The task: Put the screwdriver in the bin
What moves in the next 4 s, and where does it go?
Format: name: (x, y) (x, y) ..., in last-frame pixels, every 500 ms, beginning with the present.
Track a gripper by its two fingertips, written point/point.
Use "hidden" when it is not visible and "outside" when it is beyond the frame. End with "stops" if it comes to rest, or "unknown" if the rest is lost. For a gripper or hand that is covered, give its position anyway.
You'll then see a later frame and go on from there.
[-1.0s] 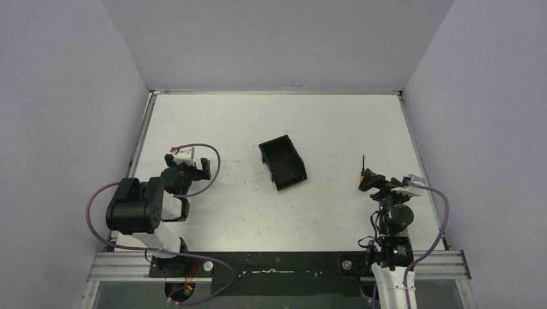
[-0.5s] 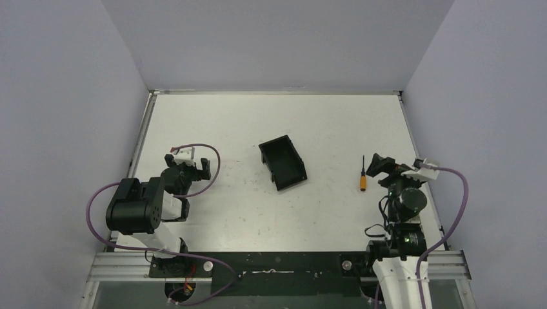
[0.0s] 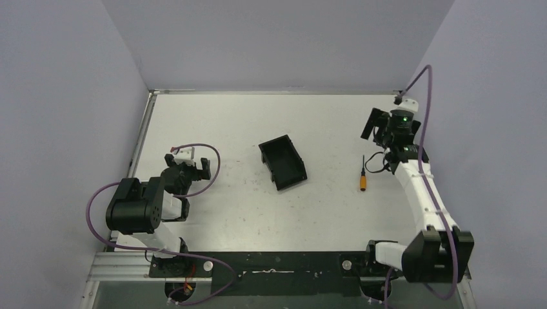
orange-handled screwdriver: (363, 176) (361, 176) (353, 151) (293, 138) (291, 167) (290, 165) stops
right gripper: (364, 137)/(405, 144) (359, 164)/(373, 166) (349, 148)/(355, 148) (289, 140)/(295, 137) (287, 166)/(291, 163) (284, 164)/(289, 160) (279, 159)/(294, 152) (314, 149)/(354, 142) (344, 169)/(386, 174)

